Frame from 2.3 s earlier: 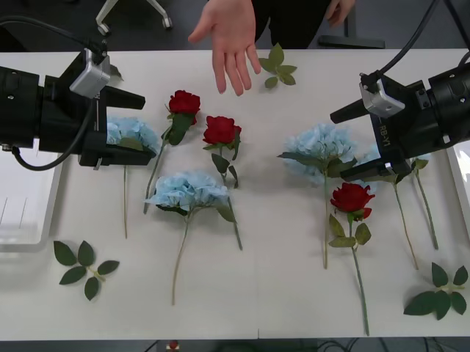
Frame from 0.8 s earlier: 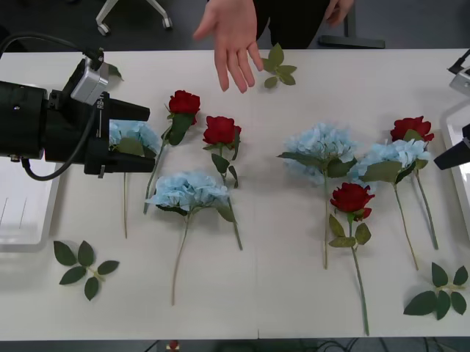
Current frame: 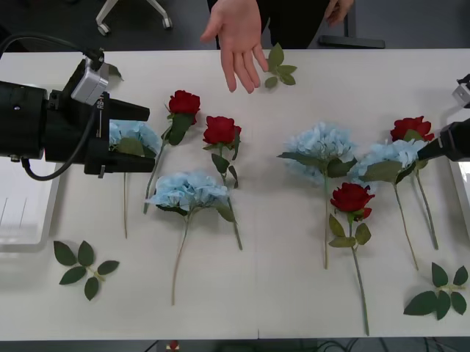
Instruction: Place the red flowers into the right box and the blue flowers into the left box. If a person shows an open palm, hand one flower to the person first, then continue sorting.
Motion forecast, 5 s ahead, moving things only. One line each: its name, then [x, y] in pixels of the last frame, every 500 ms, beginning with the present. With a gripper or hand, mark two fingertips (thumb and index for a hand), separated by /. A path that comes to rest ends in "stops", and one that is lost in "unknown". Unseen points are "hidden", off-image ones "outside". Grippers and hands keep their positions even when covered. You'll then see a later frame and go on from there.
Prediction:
red rose: [416, 177] [416, 177] [416, 177] [416, 177] [416, 177] [418, 179] [422, 180] [421, 172] [432, 116] [402, 50] [350, 6]
right gripper: [441, 136]/[418, 155] [441, 139]/[420, 154] [430, 150]/[416, 162] [426, 158]/[411, 168] [422, 167]/[406, 174] [423, 171]/[410, 176] [425, 173]/[416, 176] [423, 164]/[416, 166] [430, 116]/[426, 121] outside outside
hand on the left: [202, 40]/[232, 92] [201, 37]/[232, 88] [201, 31]/[234, 82] [203, 30]/[237, 80] [205, 29]/[240, 79] [205, 30]/[241, 79] [205, 32]/[241, 80] [207, 32]/[244, 80] [207, 30]/[244, 78] [210, 30]/[247, 76] [221, 28]/[254, 71]

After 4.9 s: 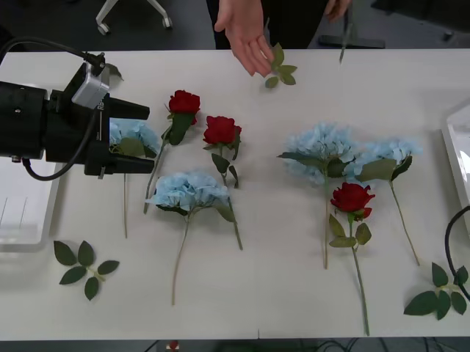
left gripper: [149, 112]/[154, 167] [149, 112]/[154, 167] [149, 112]/[154, 167] [149, 112]/[154, 167] [149, 112]/[154, 167] [141, 117]/[150, 165] [126, 141]/[133, 171] [110, 166]/[115, 176] [112, 171]/[122, 174] [118, 172]/[134, 172] [118, 172]/[125, 172]
right gripper: outside outside outside outside [286, 6]/[283, 21] [339, 44]/[334, 53] [372, 85]/[366, 93] [406, 127]/[398, 134] [420, 158]/[411, 164] [426, 186]/[415, 191] [411, 199]/[399, 203]
hand on the left: [216, 30]/[252, 76] [240, 22]/[261, 54] [264, 14]/[270, 33] [278, 9]/[275, 21] outside outside outside outside outside outside outside

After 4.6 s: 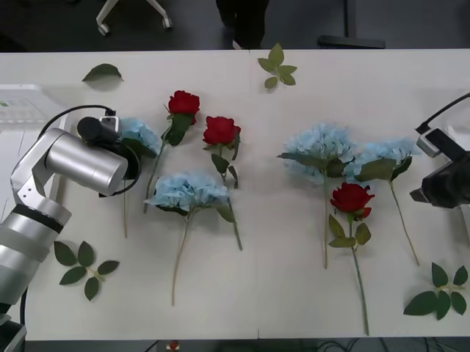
blue hydrangea: [123, 172] [118, 174] hidden hidden hidden hidden [7, 141] [9, 149] [9, 149] [9, 149] hidden
blue hydrangea: [386, 195] [386, 195] [386, 195] [386, 195] [387, 193] [393, 157] [364, 85] [283, 39] [223, 41] [163, 43] [136, 47]
left gripper: [119, 172]/[134, 172] [117, 172]/[123, 172] outside outside outside outside [7, 140]/[10, 144] [29, 129]/[31, 136] [71, 120]/[74, 137] [113, 111]/[118, 138] [150, 90]/[158, 122]
right gripper: [422, 191]/[410, 195] [408, 201]/[397, 205] [404, 201]/[393, 204] [399, 200]/[389, 204] [395, 198]/[387, 201] [395, 166]/[389, 169] [362, 95]/[359, 100] [281, 42]/[280, 49] [220, 39]/[220, 47] [159, 36]/[160, 45] [132, 38]/[133, 48]

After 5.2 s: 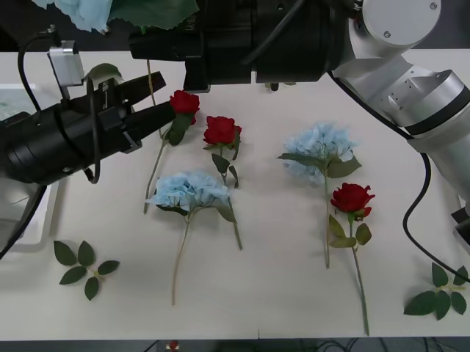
blue hydrangea: [134, 48] [134, 50] [127, 40] [101, 27] [72, 16] hidden hidden hidden hidden hidden hidden
left gripper: [163, 78]/[174, 111] [189, 96]/[193, 107] [177, 90]/[181, 100] [147, 77]/[152, 86] [116, 69]/[120, 78] outside outside outside outside outside outside
right gripper: [130, 41]/[131, 51] [132, 31]/[126, 56] [160, 20]/[138, 73] [201, 42]/[188, 92] [273, 89]/[260, 119] [332, 144]/[324, 151] [365, 176]/[357, 181] [386, 212]/[377, 215] [392, 238]/[382, 242] [372, 259]/[360, 263] [358, 248]/[342, 249]
hand on the left: outside outside outside outside [215, 4]/[230, 28] [168, 15]/[195, 72] [165, 41]/[197, 94] [154, 38]/[187, 95] [147, 32]/[182, 89] [152, 33]/[186, 90] [154, 37]/[189, 93]
hand on the right: outside outside outside outside outside outside [314, 3]/[319, 9] [319, 11]/[323, 18] [320, 15]/[324, 22] stops

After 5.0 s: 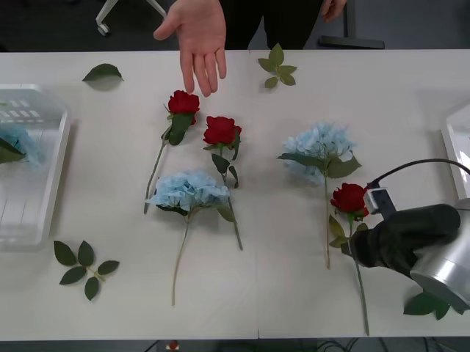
red rose: [353, 251] [353, 251] [354, 251] [359, 232] [352, 162] [344, 89] hidden hidden hidden hidden hidden
right gripper: [358, 248]/[342, 249] [357, 252]/[338, 252] [357, 253]/[350, 254] [361, 232]/[355, 234] [351, 162]/[345, 164] [339, 93]/[333, 96] outside outside outside [239, 22]/[235, 36] [312, 107]/[304, 117]
hand on the left: [154, 37]/[189, 93] [144, 30]/[181, 87] [154, 28]/[190, 85] [158, 28]/[195, 85] [165, 27]/[201, 82] [190, 21]/[218, 67] [232, 9]/[242, 35] [246, 1]/[245, 13] [228, 0]/[229, 7] outside outside

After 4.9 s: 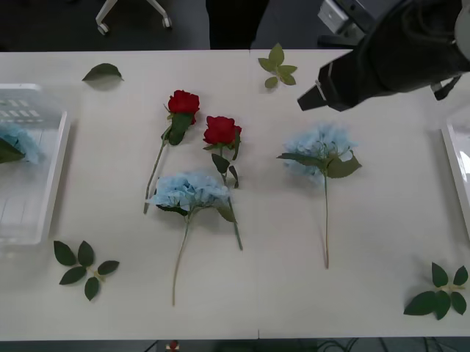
blue hydrangea: hidden [1, 104] [7, 113] [12, 121] [14, 123] [15, 123] hidden hidden hidden [15, 123] [15, 123]
blue hydrangea: [321, 186] [321, 186] [321, 186] [321, 186] [321, 186] [321, 186] [324, 184] [328, 181] [331, 177] stops
red rose: [172, 146] [172, 146] [172, 146] [172, 146] [172, 146] [172, 146] [184, 124] [200, 97] [216, 70] [223, 66] [237, 69]
left gripper: outside outside outside [122, 108]/[126, 113] [161, 133]/[173, 138] [165, 141]/[181, 146] [178, 114]/[191, 120] [197, 80]/[205, 87] [215, 46]/[218, 54] [220, 39]/[223, 47] [237, 41]/[241, 49]
right gripper: [307, 94]/[299, 105] [334, 158]/[325, 164] [327, 169]/[313, 174] [320, 180]/[301, 184] [322, 184]/[302, 187] [323, 187]/[303, 189] [328, 185]/[310, 188] [334, 183]/[320, 186] [339, 181]/[329, 184] [333, 180]/[317, 183] [323, 157]/[310, 161]

